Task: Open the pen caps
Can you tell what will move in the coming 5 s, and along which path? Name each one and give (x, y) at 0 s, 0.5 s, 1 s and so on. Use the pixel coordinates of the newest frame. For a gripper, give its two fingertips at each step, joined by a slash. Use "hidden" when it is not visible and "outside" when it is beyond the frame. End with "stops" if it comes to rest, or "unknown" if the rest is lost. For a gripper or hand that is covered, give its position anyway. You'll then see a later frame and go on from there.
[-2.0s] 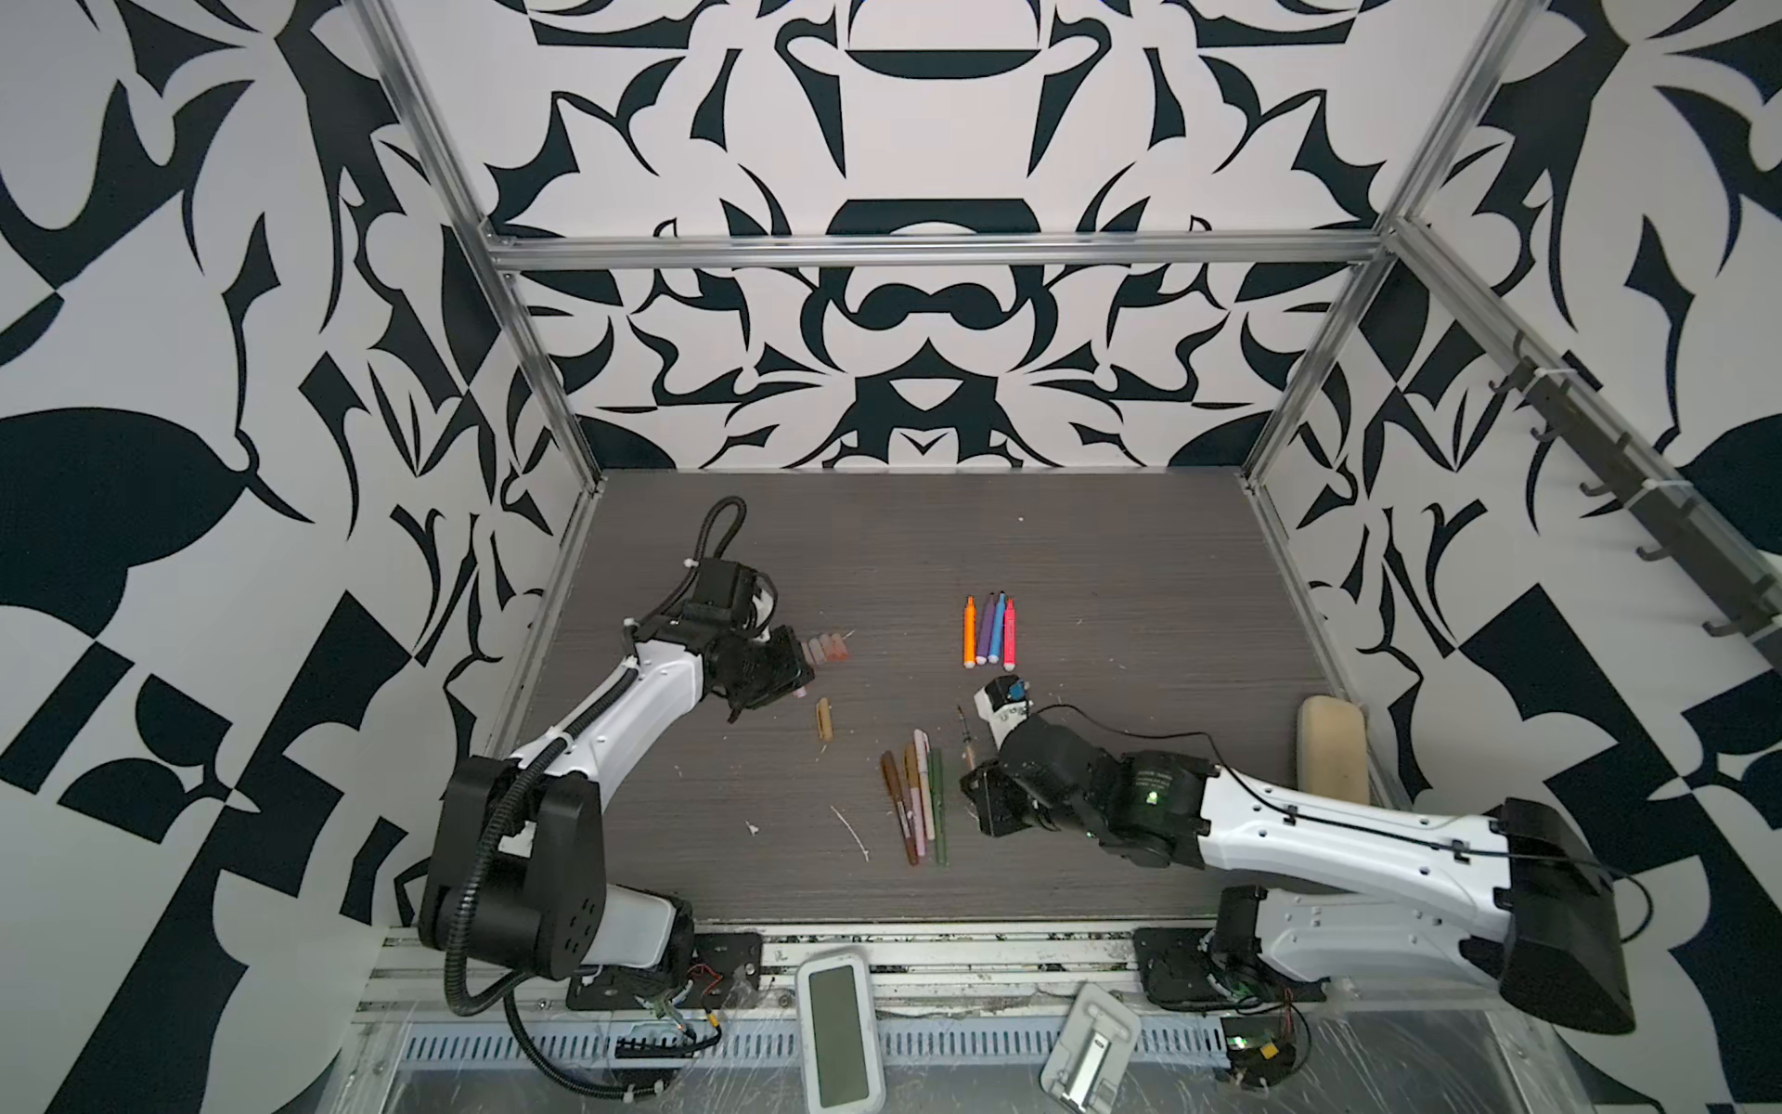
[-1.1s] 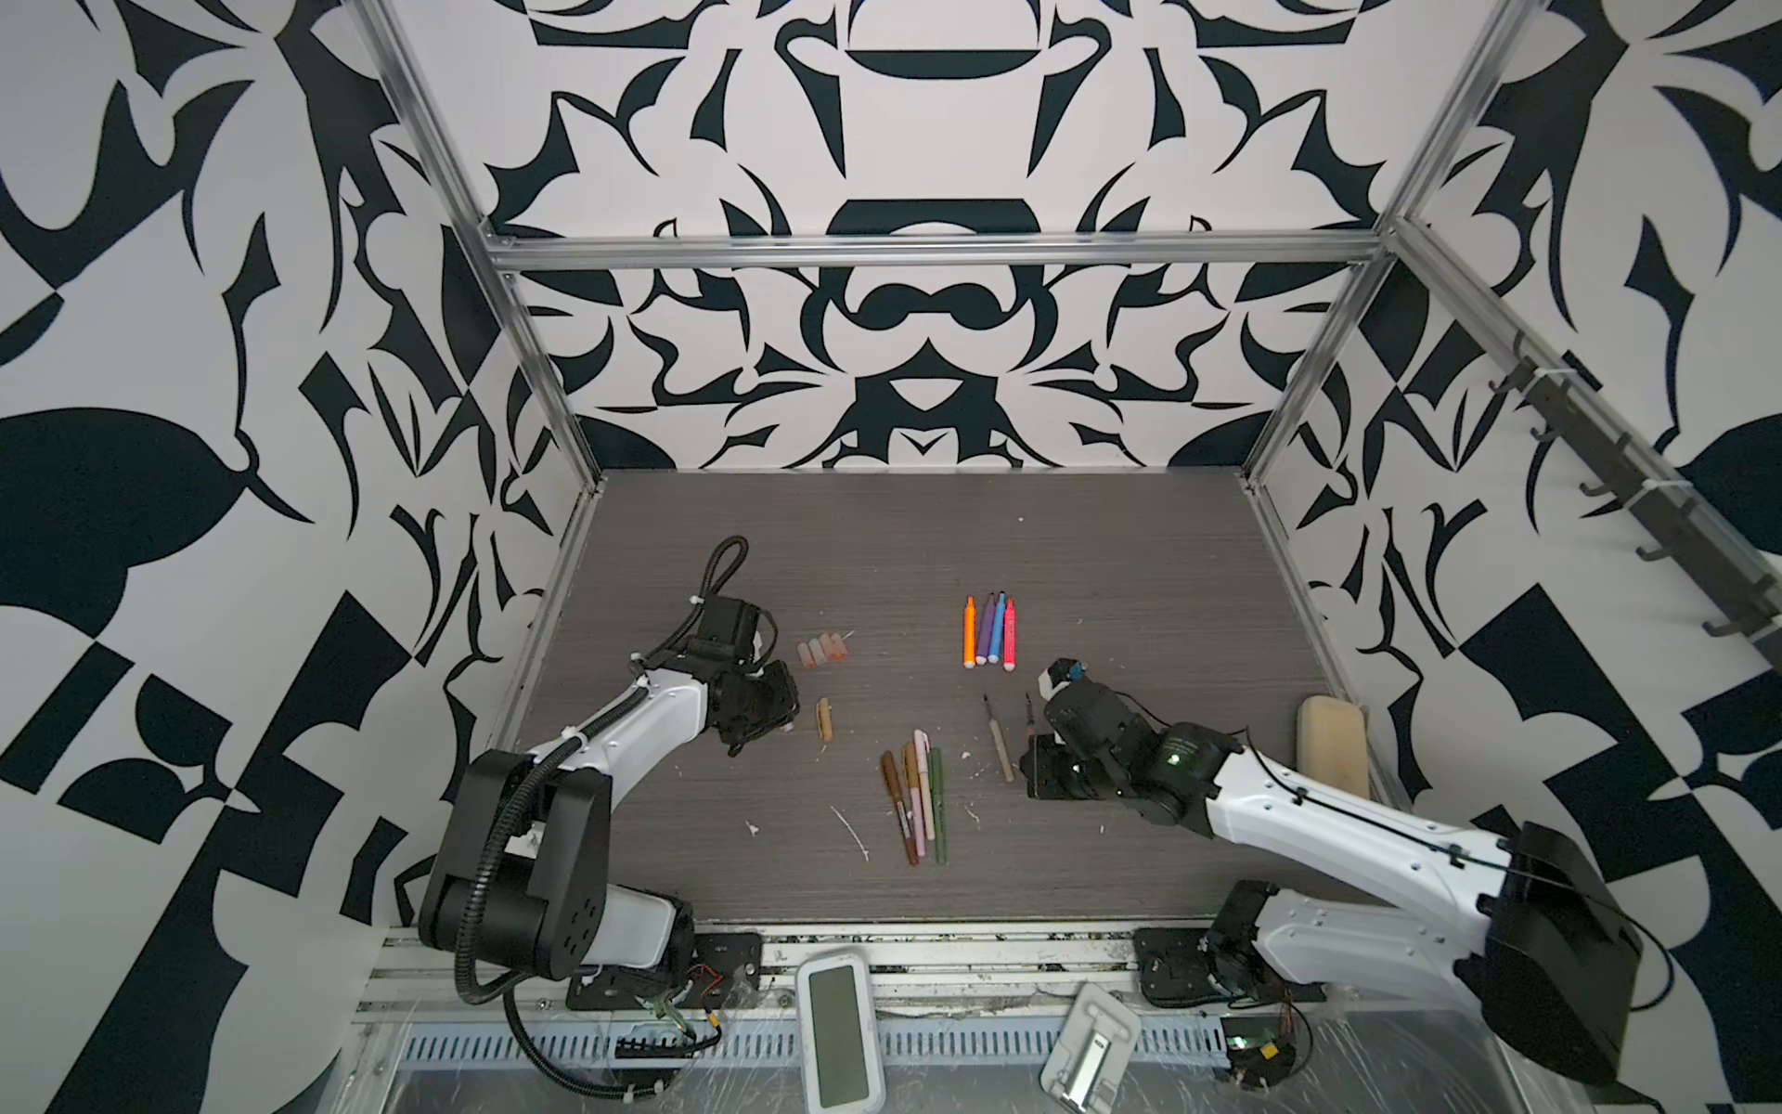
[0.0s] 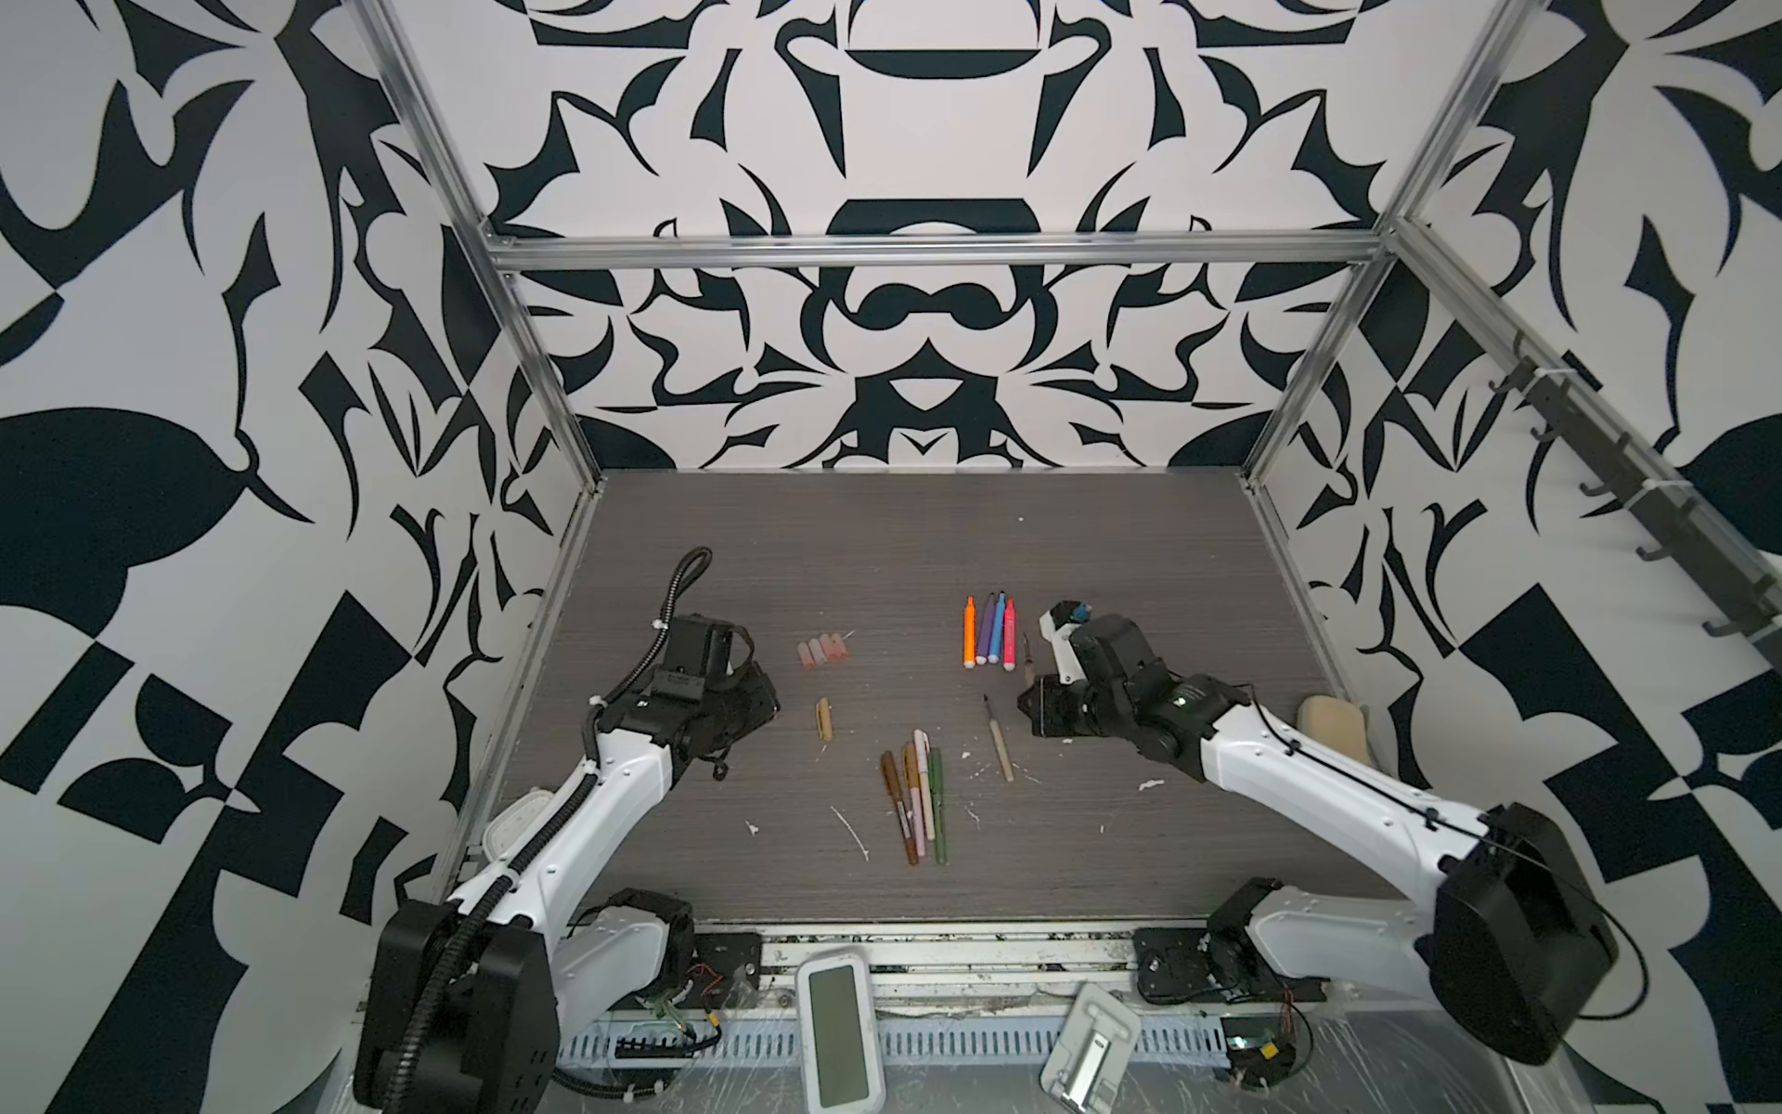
ochre pen body: (1033, 696) (1083, 685) (1086, 693) (1091, 713) (1089, 716) (1058, 728) (1028, 741) (1013, 740) stops
robot's left gripper: (760, 701)/(771, 695) (764, 677)/(774, 672) (779, 701)/(789, 694) (799, 710)/(809, 705) (807, 716)/(817, 711) (798, 716)/(820, 703) (791, 683)/(814, 669) (770, 649)/(793, 639) (713, 668)/(742, 662) stops
robot's right gripper: (1021, 702)/(1026, 702) (1074, 704)/(1079, 704) (1074, 713)/(1080, 714) (1081, 732)/(1086, 733) (1079, 735)/(1083, 736) (1064, 753)/(1069, 754) (1020, 752)/(1032, 753) (1020, 738)/(1039, 738) (990, 833)/(1010, 830) (945, 834)/(966, 828) (943, 838)/(964, 830)

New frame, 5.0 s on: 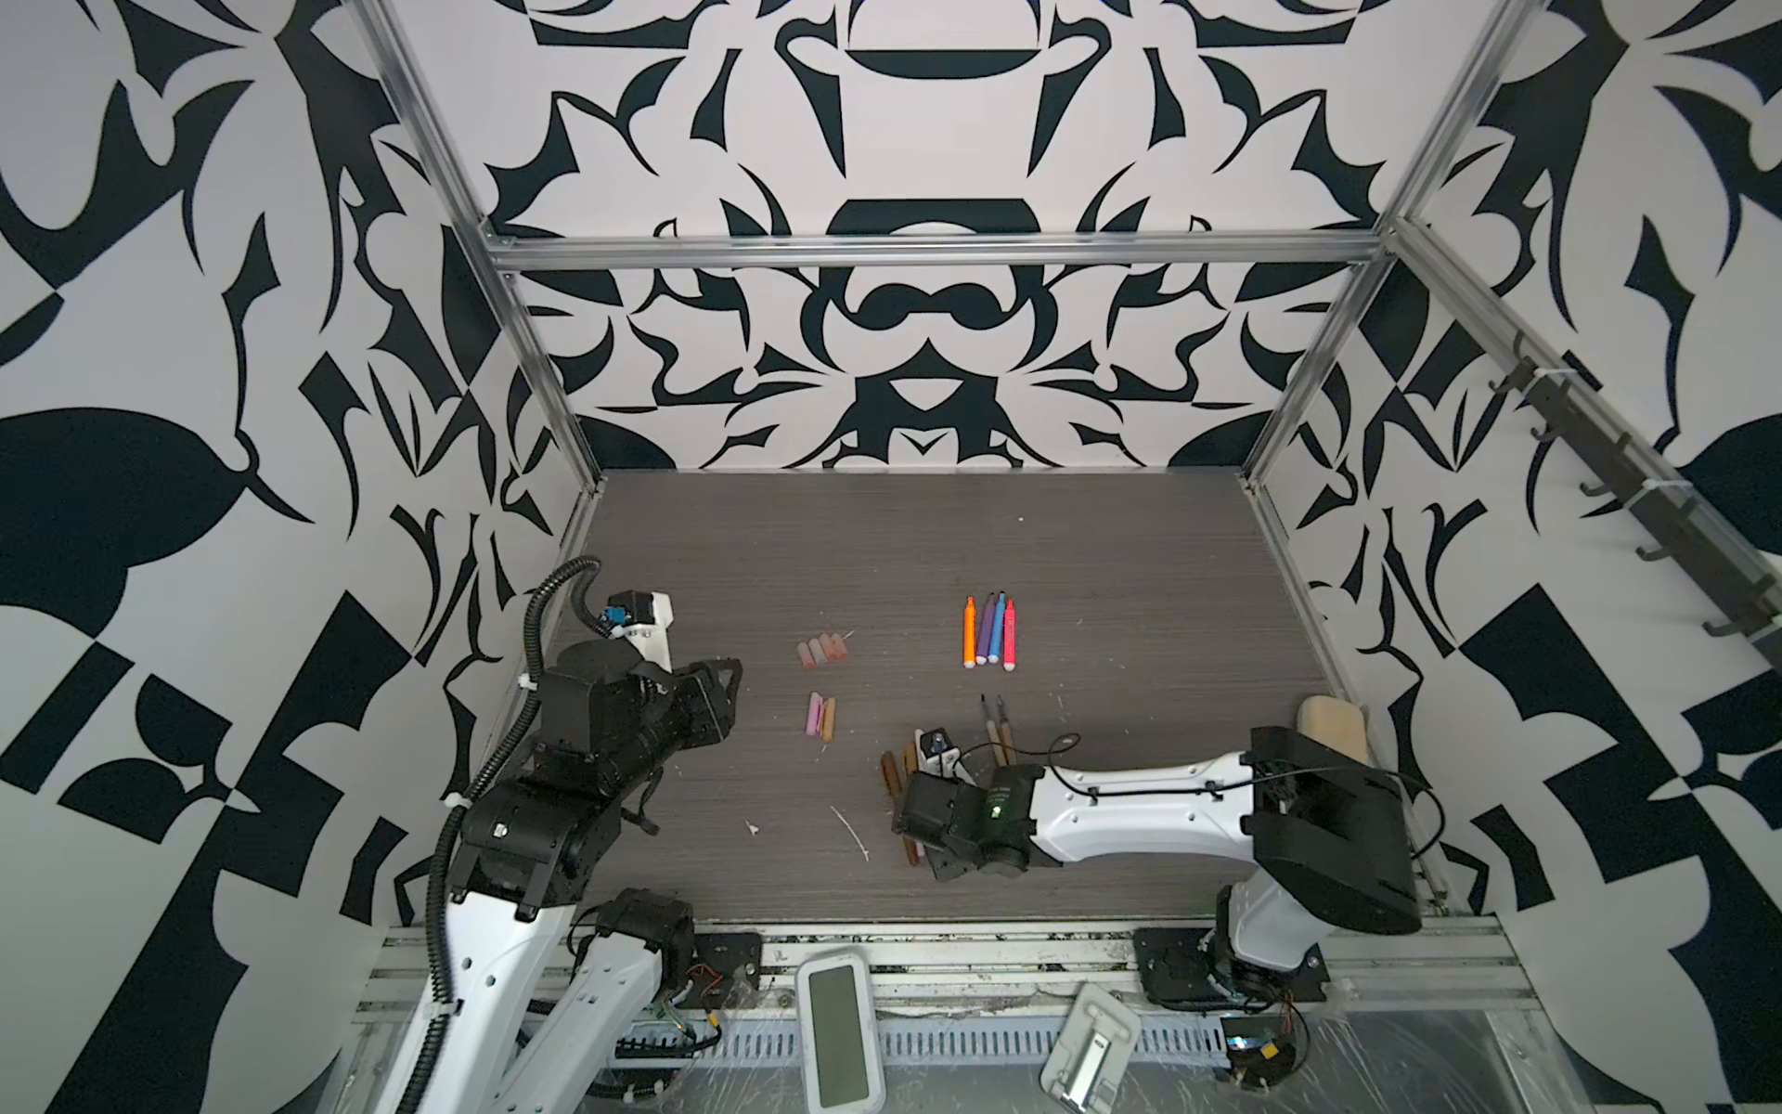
green pen body: hidden hidden hidden (994, 719) (990, 724) (973, 719) (923, 716) (898, 722) (901, 728) (900, 723) (951, 753)
green pen cap: hidden hidden hidden (977, 677) (972, 680) (954, 676) (901, 676) (873, 682) (876, 687) (877, 681) (815, 582)
robot's left gripper: (709, 673)/(741, 666) (708, 673)/(740, 666) (687, 670)/(721, 662) (683, 670)/(717, 660) (691, 670)/(725, 660) (702, 672)/(736, 661) (769, 658)/(798, 644) (839, 674)/(860, 655) (878, 669)/(879, 668) (884, 672)/(888, 668) (808, 548)/(812, 544)
robot's right gripper: (944, 838)/(964, 830) (961, 839)/(980, 832) (988, 811)/(992, 810) (1000, 748)/(1004, 747) (1008, 765)/(1012, 764) (986, 746)/(990, 745) (934, 734)/(937, 733) (900, 750)/(903, 748) (907, 753)/(910, 752) (900, 747)/(913, 741) (946, 783)/(950, 781)

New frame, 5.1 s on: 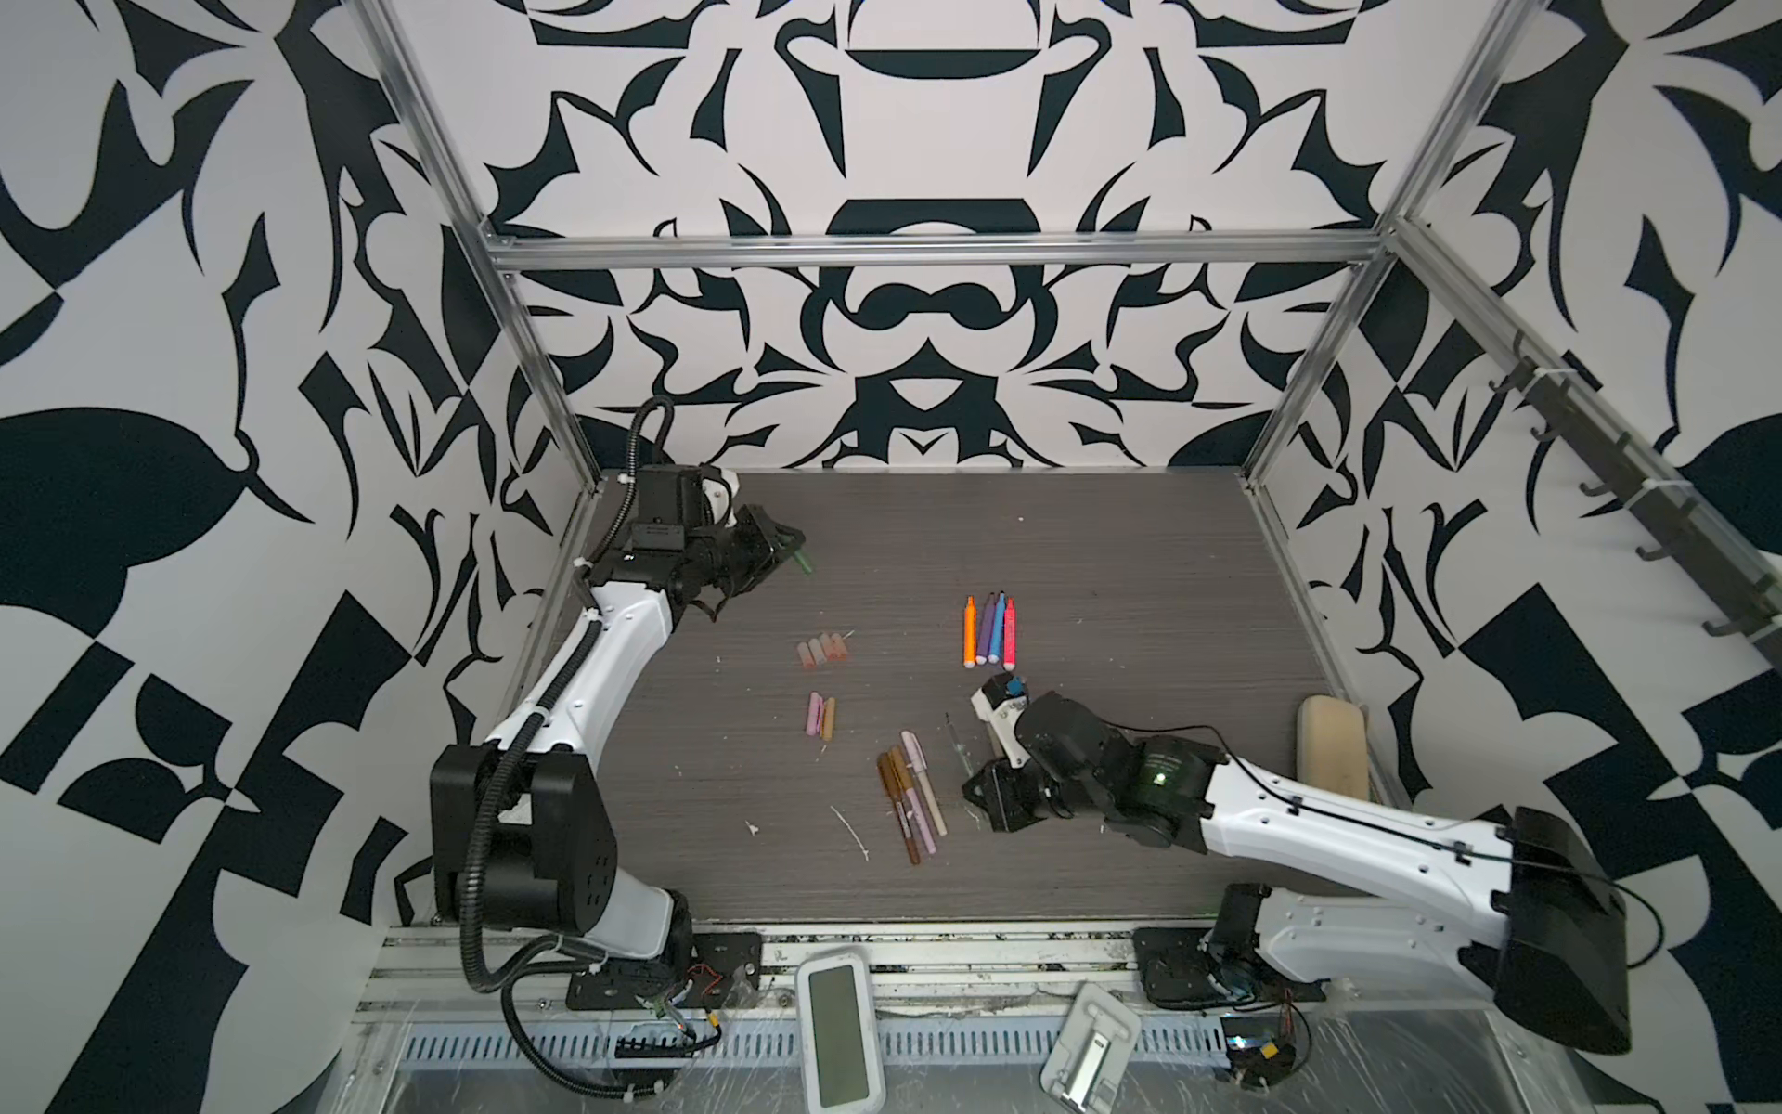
green pen body: (963, 760) (1046, 713) (1029, 736) (1024, 738) stops
green pen cap: (799, 557) (798, 642) (793, 661) (790, 666) (785, 668) (779, 683) (777, 688) (781, 693) (788, 706) stops
robot's left gripper: (800, 544)/(804, 539) (794, 636)/(800, 632) (793, 648)/(800, 644) (792, 649)/(798, 645) (786, 654)/(792, 650) (779, 674)/(786, 670) (778, 682)/(784, 679) (778, 685)/(785, 681) (788, 699)/(795, 696) (794, 703)/(814, 693) (794, 684)/(815, 673)
robot's right gripper: (967, 788)/(971, 787) (1038, 728)/(1043, 728) (1023, 750)/(1027, 750) (1021, 756)/(1027, 757) (1015, 758)/(1030, 760) (1005, 755)/(1021, 757) (1001, 753)/(1020, 756) (997, 751)/(1016, 754) (1036, 733)/(1061, 734) (1042, 746)/(1069, 748) (1000, 771)/(1027, 766)

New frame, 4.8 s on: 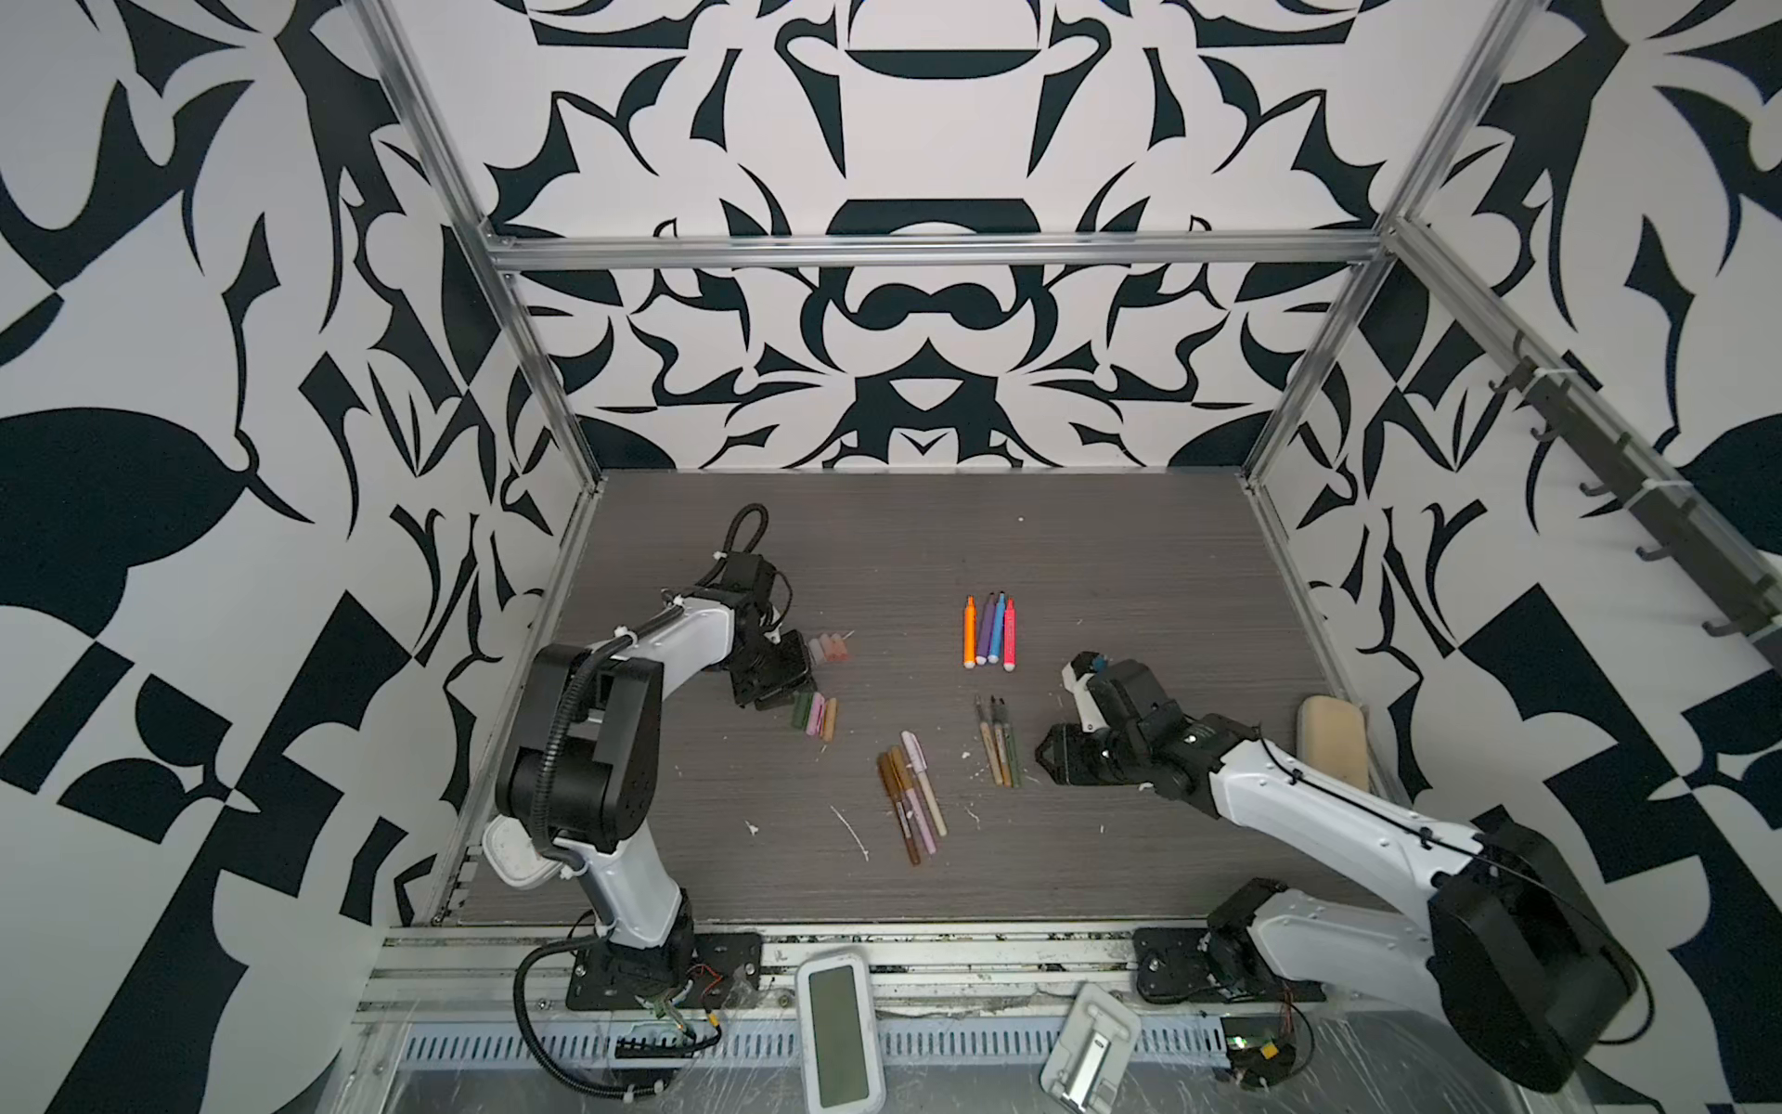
cream pen body: (930, 794) (930, 794) (930, 794) hidden hidden (938, 755) (941, 755) (945, 749) (916, 710) (953, 778) (1032, 756)
pale pink pen cap: (913, 749) (913, 749) (912, 749) (907, 751) hidden (919, 713) (923, 713) (933, 708) (903, 670) (850, 629) (800, 668)
robot's left gripper: (793, 698)/(815, 687) (792, 650)/(811, 640) (792, 663)/(807, 656) (794, 664)/(809, 656) (801, 675)/(820, 663) (889, 721)/(911, 711) (920, 715)/(940, 707) (944, 708)/(952, 705) (907, 668)/(914, 665) (841, 616)/(848, 612) (799, 637)/(807, 635)
robot's right gripper: (1036, 756)/(1064, 757) (933, 799)/(956, 789) (940, 806)/(957, 799) (933, 815)/(949, 808) (945, 811)/(950, 809) (942, 779)/(946, 777) (948, 785)/(952, 783) (941, 777)/(960, 771) (916, 745)/(920, 744) (965, 803)/(969, 802) (1022, 778)/(1027, 778)

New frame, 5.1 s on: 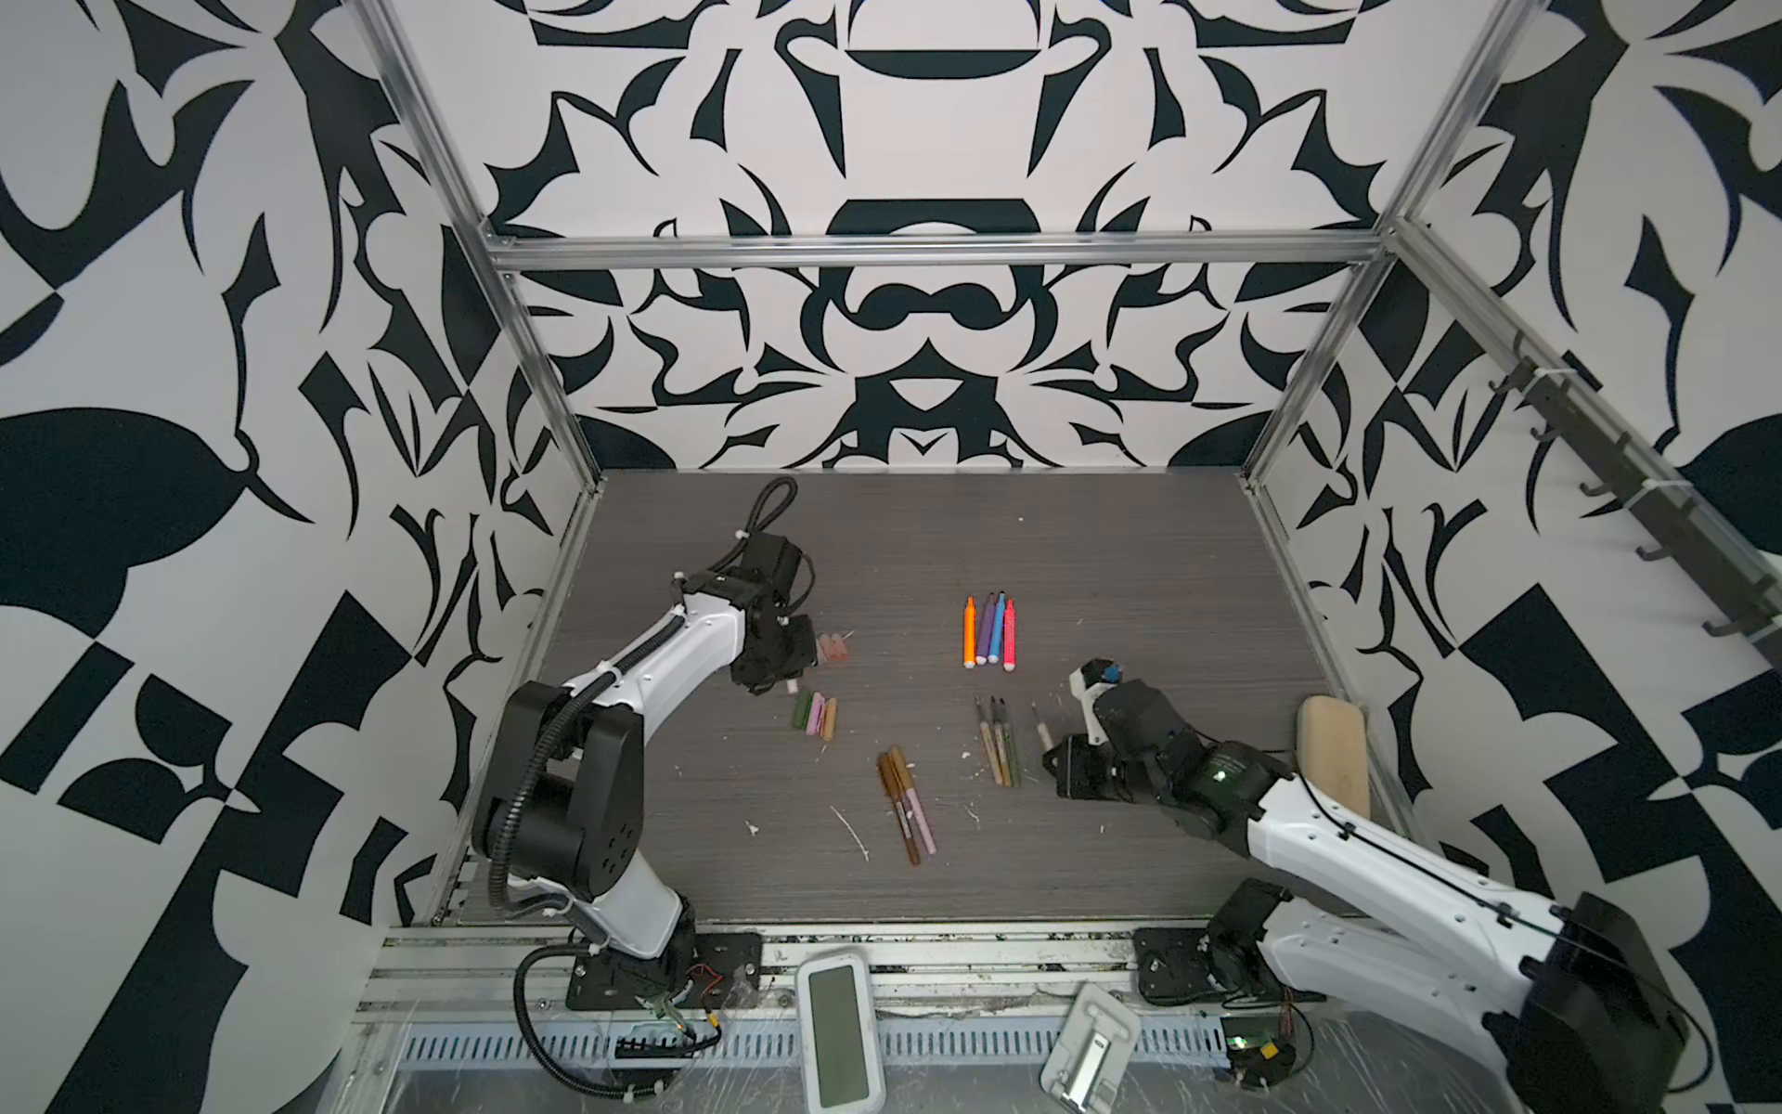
cream pen body: (1050, 746) (1053, 751) (1041, 754) (1039, 755) (1039, 755) (1036, 756) (1022, 760) (1013, 763) (1013, 763) (1013, 763) hidden
robot's right gripper: (1045, 762)/(1050, 762) (1039, 766)/(1044, 766) (1035, 766)/(1039, 767) (1039, 773)/(1043, 773) (1039, 772)/(1043, 773) (1031, 773)/(1035, 774) (1010, 772)/(1029, 774) (1013, 775)/(1033, 778) (1017, 778)/(1037, 781) (1029, 773)/(1051, 772) (926, 814)/(975, 786)

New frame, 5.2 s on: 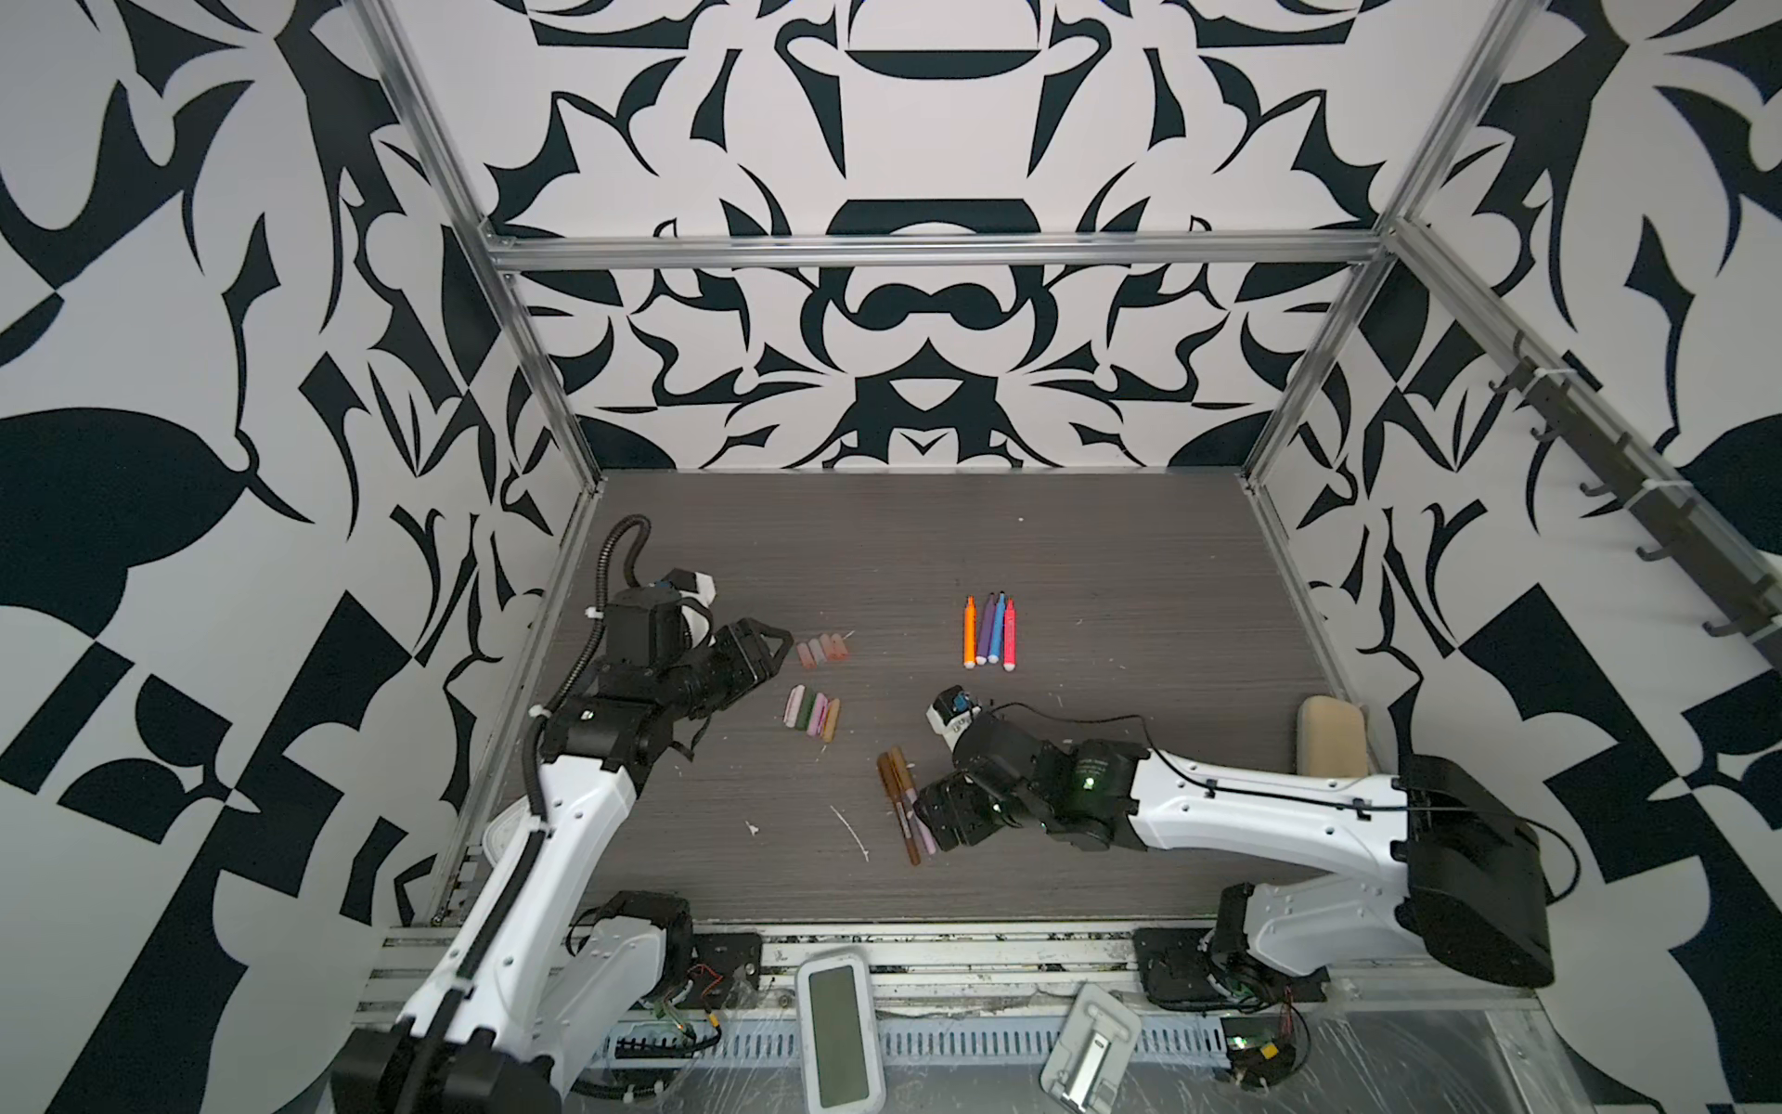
pink pen with brown cap: (913, 799) (913, 799) (913, 799) (913, 799) (913, 799) (913, 799) (913, 799) (913, 795) (913, 783) (885, 719) (883, 719)
robot's left gripper: (763, 657)/(790, 638) (726, 644)/(786, 614) (718, 674)/(784, 655) (725, 674)/(786, 657) (717, 674)/(779, 658) (716, 673)/(778, 656) (716, 674)/(777, 656) (718, 674)/(778, 657) (765, 676)/(810, 649) (831, 680)/(858, 652) (868, 692)/(883, 678)
robot's right gripper: (917, 809)/(971, 778) (916, 808)/(975, 775) (923, 807)/(969, 783) (915, 803)/(959, 781) (930, 790)/(956, 778) (923, 819)/(945, 809) (920, 832)/(942, 822) (927, 829)/(943, 822) (936, 797)/(940, 795) (895, 748)/(899, 747) (888, 742)/(892, 741)

